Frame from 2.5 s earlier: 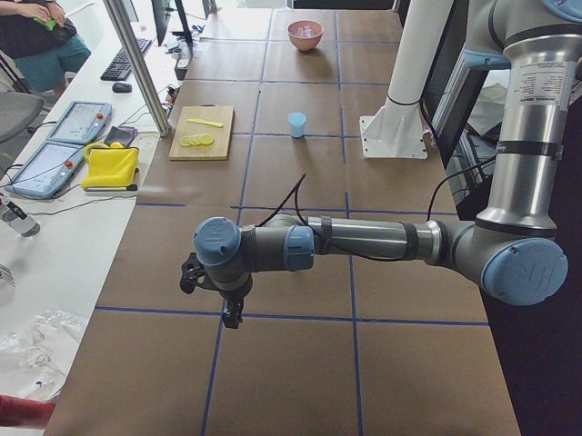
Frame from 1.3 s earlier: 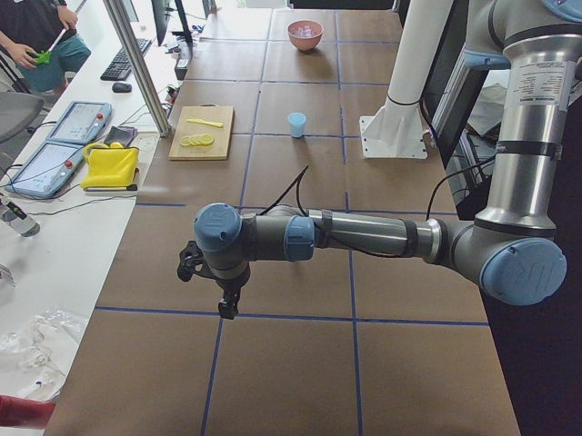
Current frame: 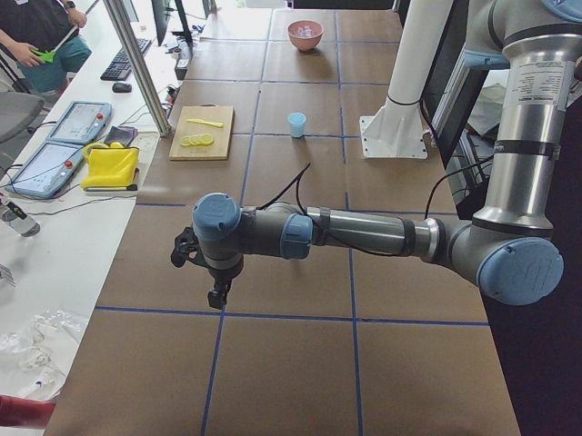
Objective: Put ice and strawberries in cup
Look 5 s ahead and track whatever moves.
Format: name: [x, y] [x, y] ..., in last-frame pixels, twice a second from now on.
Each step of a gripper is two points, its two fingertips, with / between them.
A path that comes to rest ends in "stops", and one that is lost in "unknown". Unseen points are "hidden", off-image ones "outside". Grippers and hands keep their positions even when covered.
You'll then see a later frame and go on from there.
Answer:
clear ice cube: [303, 33] [303, 33] [303, 33] [303, 33] [303, 33] [303, 33] [303, 33] [291, 30] [281, 34] [285, 66] [290, 99]
robot's right gripper: [289, 5]/outside [295, 18]/[291, 12] [298, 23]/[296, 16] [299, 29]/[296, 21] [302, 32]/[297, 23] [302, 31]/[299, 26] [300, 29]/[299, 27] [288, 22]/[287, 20] [273, 37]/[273, 35] [271, 70]/[270, 67] [283, 100]/[283, 97]

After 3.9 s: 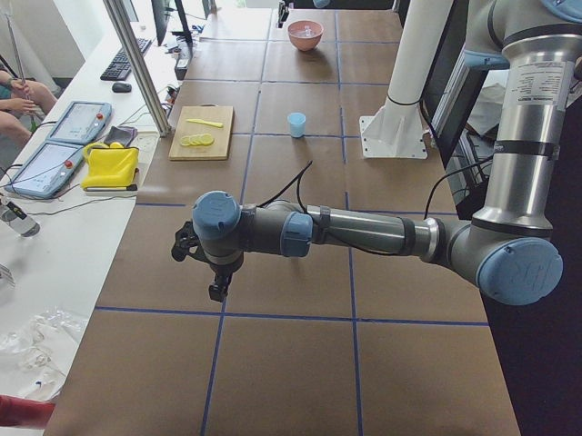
clear ice cube: [280, 27] [284, 60] [289, 93] [291, 110] hidden hidden hidden hidden hidden hidden hidden
robot's right gripper: [275, 32]/[275, 30] [270, 63]/[269, 61] [281, 95]/[281, 92] [292, 114]/[292, 111] [294, 116]/[294, 111] [294, 117]/[295, 104] [283, 97]/[284, 85] [286, 63]/[283, 52] [296, 37]/[288, 28] [307, 21]/[297, 13] [309, 17]/[296, 12]

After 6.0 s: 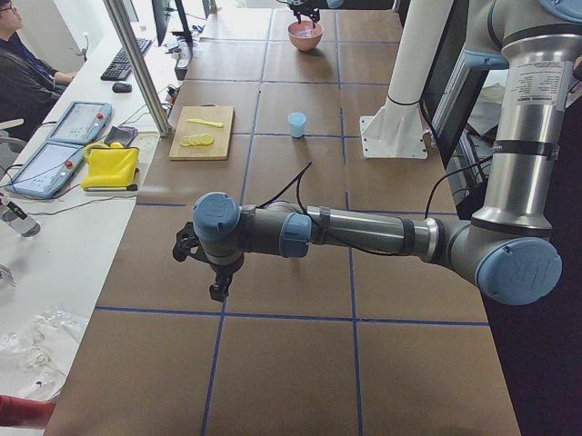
clear ice cube: [307, 34] [307, 34] [307, 34] [307, 34] [307, 34] [307, 33] [304, 32] [301, 31] [289, 44] [283, 61] [287, 87]
robot's right gripper: [313, 26]/[300, 22] [312, 30]/[299, 26] [312, 31]/[300, 28] [313, 32]/[301, 28] [310, 32]/[304, 31] [309, 32]/[305, 31] [306, 30]/[301, 29] [295, 27]/[292, 25] [282, 35]/[282, 33] [281, 71]/[281, 68] [286, 97]/[287, 94]

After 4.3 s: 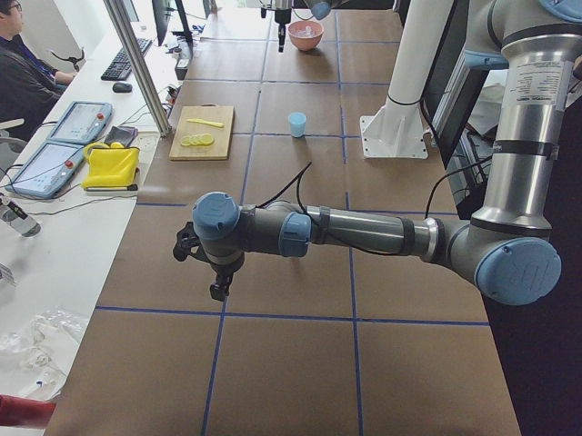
clear ice cube: [281, 52] [285, 78] [290, 104] hidden hidden hidden hidden hidden hidden hidden hidden
robot's right gripper: [279, 59]/[280, 57] [284, 88]/[285, 85] [288, 109]/[290, 106] [292, 114]/[293, 109] [291, 115]/[294, 102] [285, 95]/[286, 83] [288, 65]/[286, 54] [297, 41]/[293, 32] [306, 24]/[301, 16] stops

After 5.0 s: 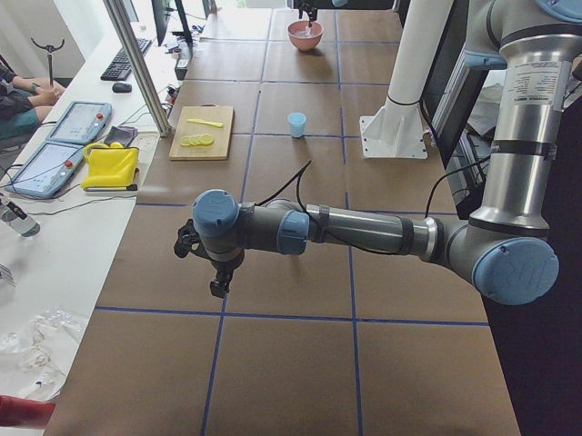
clear ice cube: [309, 31] [309, 31] [309, 31] [309, 31] [309, 31] [302, 35] [288, 42] [279, 54] [283, 80] [287, 106] [291, 113]
robot's right gripper: [309, 25]/[300, 17] [314, 27]/[303, 20] [314, 29]/[303, 23] [313, 29]/[304, 24] [310, 29]/[307, 27] [307, 28]/[305, 26] [288, 29]/[287, 28] [275, 56]/[274, 54] [275, 92]/[276, 89] [284, 109]/[285, 106] [289, 111]/[290, 108]

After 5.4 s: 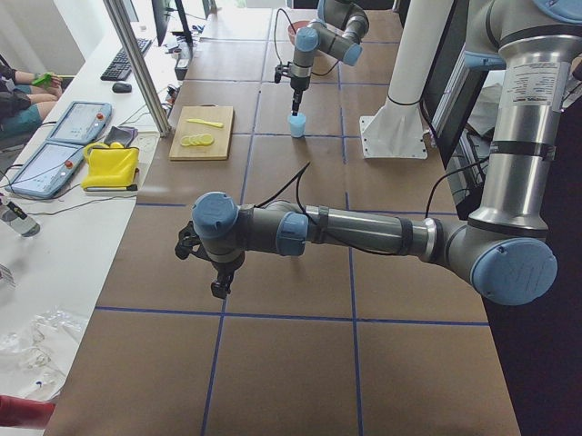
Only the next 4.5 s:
robot's left gripper: [227, 291]/[240, 260] [227, 291]/[240, 260] [227, 291]/[240, 259] [225, 285]/[240, 256] [224, 278]/[240, 250] [223, 263]/[237, 236] [229, 257]/[240, 231] [263, 252]/[268, 228] [282, 253]/[287, 232] [287, 261]/[291, 239]
robot's right gripper: [292, 114]/[293, 107] [293, 115]/[296, 103] [293, 115]/[296, 103] [270, 93]/[273, 81] [253, 50]/[252, 40] [264, 13]/[259, 6] outside outside stops

